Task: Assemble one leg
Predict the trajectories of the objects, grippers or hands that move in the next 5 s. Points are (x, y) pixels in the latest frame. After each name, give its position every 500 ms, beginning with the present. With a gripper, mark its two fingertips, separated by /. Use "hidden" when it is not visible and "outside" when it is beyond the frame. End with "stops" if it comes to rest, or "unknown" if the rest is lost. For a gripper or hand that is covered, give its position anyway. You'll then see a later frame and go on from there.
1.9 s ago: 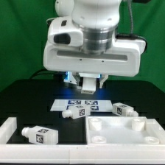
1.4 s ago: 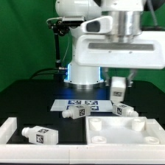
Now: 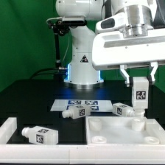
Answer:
white table leg with tags: (140, 96) (147, 104) (153, 111) (154, 117) (154, 120) (153, 122) (152, 123) (152, 123) (151, 123) (150, 123) (152, 124)
gripper: (135, 85)/(148, 85) (147, 96)/(160, 95) (148, 100)/(161, 99) (149, 105)/(162, 105) (149, 110)/(162, 110) (148, 112)/(161, 112) (141, 115)/outside (138, 111)/outside (139, 113)/(157, 113) (141, 113)/(155, 115) (142, 112)/(152, 116)

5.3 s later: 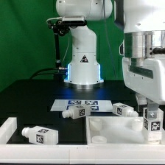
gripper: (144, 112)/(150, 116) (145, 111)/outside (143, 113)/outside (138, 117)/outside (146, 118)/(161, 120) (147, 117)/(157, 121) (154, 117)/(156, 120) (146, 116)/(164, 122) (141, 117)/outside (144, 119)/(164, 121) (147, 119)/(156, 122)

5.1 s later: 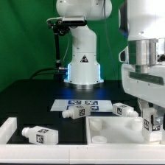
gripper: (148, 118)/(155, 122) (148, 119)/(155, 122) (141, 116)/outside (134, 119)/outside (143, 119)/(157, 120) (145, 118)/(157, 121) (153, 118)/(158, 123) (147, 117)/(163, 124) (141, 118)/outside (138, 120)/outside (146, 120)/(160, 122)

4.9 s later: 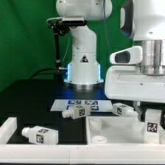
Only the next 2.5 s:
gripper: (146, 120)/(160, 122) (146, 119)/(157, 123) (149, 118)/(152, 122) (150, 119)/(149, 123) (152, 114)/(151, 120) (150, 101)/(151, 108)

